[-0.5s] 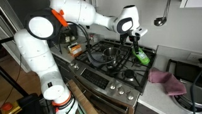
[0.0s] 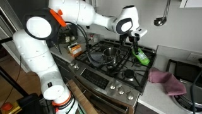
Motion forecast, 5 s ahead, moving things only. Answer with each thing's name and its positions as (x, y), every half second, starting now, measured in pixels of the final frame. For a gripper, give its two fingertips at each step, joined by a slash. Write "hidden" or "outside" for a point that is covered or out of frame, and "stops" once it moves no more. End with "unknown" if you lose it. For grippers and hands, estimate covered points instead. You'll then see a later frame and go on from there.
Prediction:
green dish soap bottle: (141, 56) (135, 52) (130, 49) (128, 49) (128, 45) (129, 41) (129, 37) (129, 36) (129, 39) (130, 45) (131, 47)
gripper: (137, 55)/(136, 50) (134, 50)/(132, 46) (126, 47)/(125, 44) (122, 49)/(122, 46) (123, 45)/(124, 43) (123, 41)/(123, 40) (123, 38)/(123, 38) (123, 37)/(124, 37) (123, 40)/(124, 39) (124, 45)/(125, 42) (125, 46)/(127, 43)

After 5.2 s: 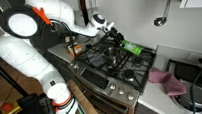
green dish soap bottle: (131, 48) (134, 51) (136, 55) (139, 60) (143, 65) (147, 69) (152, 73) (155, 77) (156, 79) (157, 81) (157, 82)
gripper: (125, 46)/(126, 43) (125, 46)/(126, 43) (129, 52)/(131, 47) (133, 58)/(137, 52) (137, 62)/(143, 56) (139, 63)/(145, 57) (146, 72)/(153, 67) (151, 75)/(159, 69) (153, 78)/(161, 73) (154, 80)/(163, 76) (159, 79)/(171, 73)

